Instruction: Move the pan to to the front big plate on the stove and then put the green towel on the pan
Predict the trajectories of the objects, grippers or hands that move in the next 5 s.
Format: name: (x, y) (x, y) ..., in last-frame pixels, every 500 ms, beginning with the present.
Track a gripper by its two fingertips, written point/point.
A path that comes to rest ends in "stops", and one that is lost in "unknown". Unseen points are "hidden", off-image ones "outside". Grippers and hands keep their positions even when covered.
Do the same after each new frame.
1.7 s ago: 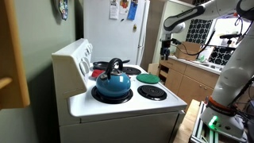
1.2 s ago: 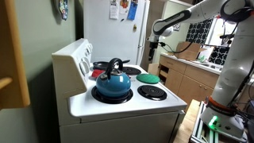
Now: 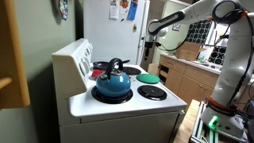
gripper: (145, 59)/(146, 61) (139, 58)/(141, 60) (134, 60)/(137, 62) (132, 60)/(136, 62) (130, 60)/(134, 63) (126, 59)/(130, 63) (123, 63)/(126, 66) (121, 61)/(123, 64) (123, 60)/(125, 62) (125, 58)/(128, 60) (125, 58)/(128, 60)

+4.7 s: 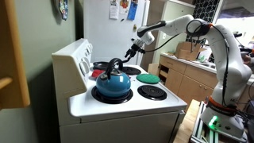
gripper: (125, 58)/(128, 60) (125, 58)/(128, 60) (123, 60)/(126, 63) (118, 66)/(120, 68) (115, 66)/(118, 69) (115, 66)/(118, 69) (115, 66)/(118, 69) (115, 66)/(118, 69) (115, 66)/(118, 69) (114, 62)/(117, 65) (116, 61)/(119, 65)

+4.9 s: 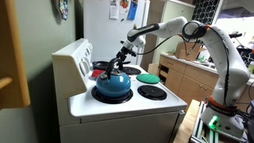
black frying pan: (108, 65) (107, 65) (107, 65) (108, 65) (109, 65) (112, 65) (115, 65) (117, 66) (118, 67) (120, 67) (122, 67)
gripper: (115, 61)/(118, 65) (117, 62)/(120, 65) (118, 63)/(119, 65) (119, 64)/(120, 65) (120, 64)/(121, 65) (123, 63)/(124, 64) (126, 64)/(127, 65) (128, 64)/(129, 65) (130, 64)/(131, 65) (130, 64)/(131, 65) (132, 63)/(133, 64)

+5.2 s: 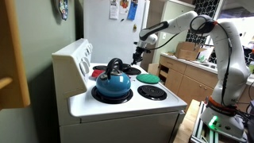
black frying pan: (123, 67) (127, 66) (131, 67) stops
gripper: (134, 64)/(135, 64) (137, 64)/(139, 64) (141, 64)/(142, 65) (141, 65)/(143, 65) (140, 61)/(145, 64) (144, 56)/(149, 59) (145, 57)/(150, 59) (152, 57)/(157, 58) (153, 57)/(158, 58) (163, 60)/(167, 59) (163, 62)/(168, 60)

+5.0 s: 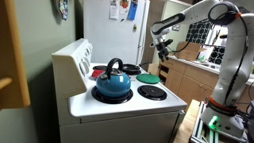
round green towel: (148, 79) (148, 79) (148, 79) (148, 79) (148, 79) (148, 79) (148, 79) (148, 78) (148, 76) (149, 73) (147, 70)
gripper: (163, 62)/(168, 60) (164, 67)/(166, 65) (163, 72)/(165, 70) (162, 74)/(162, 72) (160, 77)/(159, 75) (159, 78)/(158, 76) (158, 78)/(157, 76) (157, 78)/(156, 77) (157, 73)/(157, 73) (157, 64)/(157, 63) (156, 63)/(156, 63)

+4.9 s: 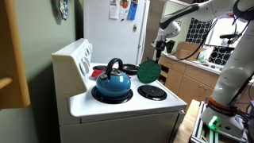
round green towel: (149, 71) (141, 66) (131, 60) (129, 59) (129, 59) (129, 62) (131, 64) (131, 65) stops
gripper: (157, 64)/(157, 64) (150, 58)/(150, 58) (140, 55)/(140, 55) (136, 55)/(136, 55) (136, 55)/(136, 55) (137, 58)/(137, 58) (139, 61)/(138, 60) stops

